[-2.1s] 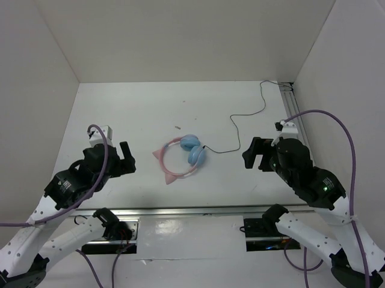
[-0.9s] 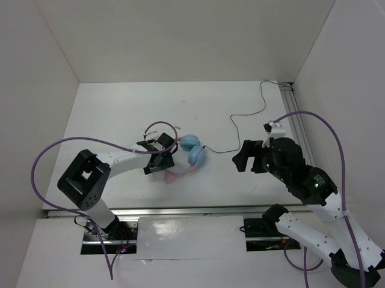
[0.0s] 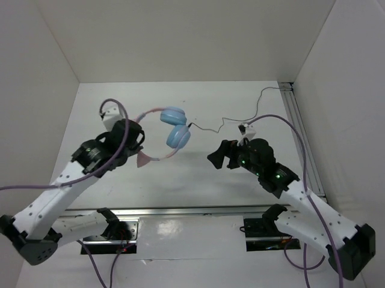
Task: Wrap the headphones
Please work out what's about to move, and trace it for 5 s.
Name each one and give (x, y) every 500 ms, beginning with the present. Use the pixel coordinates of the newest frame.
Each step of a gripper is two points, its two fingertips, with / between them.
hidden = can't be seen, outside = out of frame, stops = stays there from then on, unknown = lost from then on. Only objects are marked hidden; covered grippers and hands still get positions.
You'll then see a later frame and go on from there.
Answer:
pink and blue cat-ear headphones: (160, 134) (140, 129) (133, 131) (129, 133) (131, 138) (163, 164) (182, 186) (183, 185) (176, 168) (166, 145) (151, 113)
thin black headphone cable: (242, 117) (239, 134) (236, 135) (234, 135) (233, 136) (241, 151) (241, 166) (239, 169) (220, 161) (195, 147) (182, 139)
robot's left gripper: (134, 143)/(136, 143) (105, 134)/(107, 133) (102, 137)/(104, 137) (97, 136)/(99, 136) (99, 140)/(101, 140) (165, 159)/(166, 160) (170, 168)/(171, 170) (168, 167)/(169, 169) (156, 153)/(157, 154) (131, 138)/(133, 138) (116, 118)/(118, 117)
robot's right gripper: (208, 156)/(224, 154) (182, 167)/(196, 152) (189, 151)/(205, 139) (195, 137)/(202, 131) (207, 137)/(207, 137) (204, 144)/(204, 144) (207, 149)/(207, 149) (193, 161)/(194, 159) (174, 154)/(180, 143) (175, 159)/(176, 157) (176, 169)/(176, 169)

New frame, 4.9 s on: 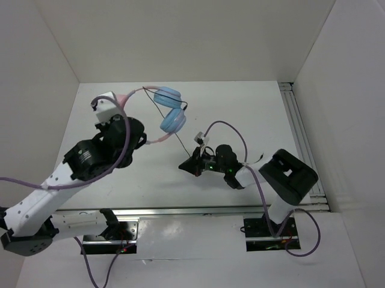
pink and blue cat-ear headphones: (152, 114) (148, 113) (155, 125) (170, 150) (182, 168) (180, 175) (179, 170) (178, 165) (172, 157) (165, 148) (163, 144)
thin black headphone cable: (183, 137) (173, 149) (167, 152) (178, 152) (193, 161) (192, 163) (188, 164) (183, 162) (177, 151) (171, 142) (169, 140)
robot's left gripper: (120, 122)/(122, 121) (121, 119)/(123, 118) (127, 129)/(129, 128) (148, 146)/(150, 147) (160, 155)/(161, 156) (156, 164)/(158, 165) (152, 155)/(154, 156) (153, 152)/(154, 153) (143, 147)/(145, 147) (135, 142)/(137, 142) (132, 140)/(134, 140)
robot's right gripper: (178, 166)/(178, 166) (168, 176)/(168, 176) (163, 176)/(163, 176) (193, 144)/(193, 144) (209, 133)/(211, 132) (205, 130)/(205, 130) (182, 144)/(182, 144) (175, 157)/(176, 155) (182, 164)/(184, 162) (183, 164)/(185, 162) (185, 169)/(188, 165)

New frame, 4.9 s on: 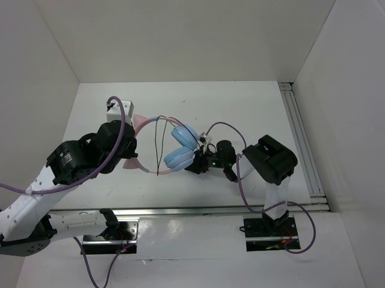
pink and blue cat-ear headphones: (163, 145) (163, 144) (159, 140) (157, 141) (149, 131) (153, 127) (156, 132) (177, 164) (181, 188) (178, 189) (175, 190)
thin black headphone cable: (169, 140) (169, 139) (165, 136) (168, 138) (159, 134) (159, 130) (157, 133) (179, 165) (182, 189) (179, 189) (177, 189)
robot's left gripper: (132, 140)/(134, 140) (132, 139)/(134, 139) (127, 137)/(130, 137) (127, 139)/(129, 139) (112, 135)/(114, 135) (125, 131)/(127, 131) (127, 135)/(129, 135) (156, 153)/(157, 154) (165, 171)/(166, 172) (161, 174)/(162, 175) (156, 175)/(158, 176)
robot's right gripper: (185, 167)/(188, 164) (184, 171)/(188, 166) (183, 172)/(186, 167) (185, 172)/(185, 172) (186, 174)/(186, 174) (168, 190)/(168, 190) (158, 197)/(158, 197) (178, 177)/(179, 177) (195, 173)/(195, 172) (191, 166)/(197, 161) (188, 167)/(197, 158)

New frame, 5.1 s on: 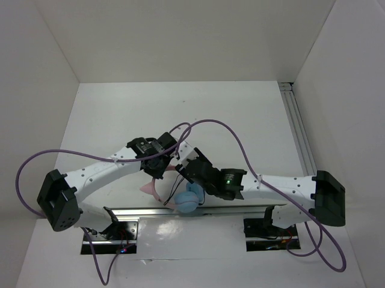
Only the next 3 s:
pink and blue cat-ear headphones: (175, 190) (183, 174) (157, 137) (135, 118) stops
thin black headphone cable: (176, 189) (184, 173) (157, 134) (136, 116) (132, 117) stops
robot's left gripper: (156, 175)/(158, 176) (161, 164)/(163, 165) (133, 144)/(134, 144) (116, 131)/(119, 128) (110, 126)/(125, 114) (79, 142)/(99, 133) (83, 159)/(105, 155)
robot's right gripper: (187, 167)/(196, 158) (189, 155)/(210, 144) (192, 158)/(213, 149) (184, 170)/(204, 158) (185, 171)/(205, 159) (221, 148)/(245, 141) (253, 150)/(275, 146)

